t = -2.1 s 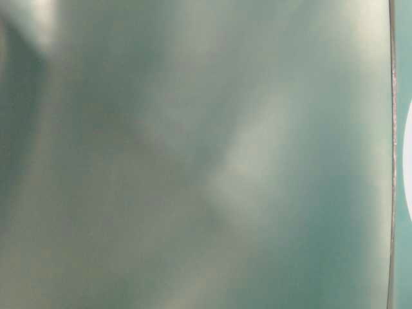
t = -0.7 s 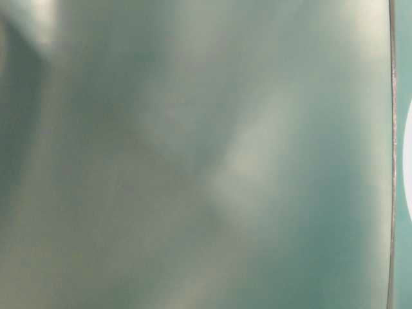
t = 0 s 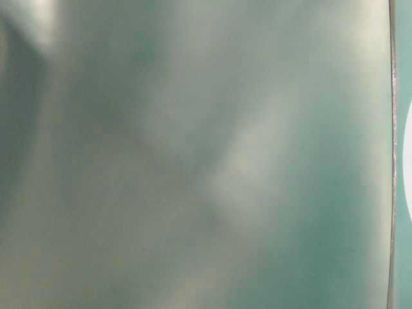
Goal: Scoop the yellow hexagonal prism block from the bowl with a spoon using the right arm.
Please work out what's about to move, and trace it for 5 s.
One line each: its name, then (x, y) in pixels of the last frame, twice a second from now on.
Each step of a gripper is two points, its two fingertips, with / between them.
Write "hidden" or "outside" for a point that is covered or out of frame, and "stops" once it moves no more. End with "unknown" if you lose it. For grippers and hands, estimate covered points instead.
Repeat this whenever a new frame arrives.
red plastic spoon: hidden (359, 70) (385, 81) (400, 81) (407, 83) (408, 120) (407, 150) (358, 164) (287, 162) (257, 125) (264, 124)
yellow hexagonal prism block: hidden hidden hidden hidden hidden hidden hidden hidden (288, 199) (252, 156) (259, 155)
robot's right gripper: outside (323, 40)/(327, 45) (357, 64)/(357, 64) (397, 76)/(392, 75) outside outside/(409, 139) (403, 164)/(395, 155) (346, 168)/(343, 160) (252, 138)/(259, 133) (229, 98)/(241, 95) (236, 97)/(247, 95)

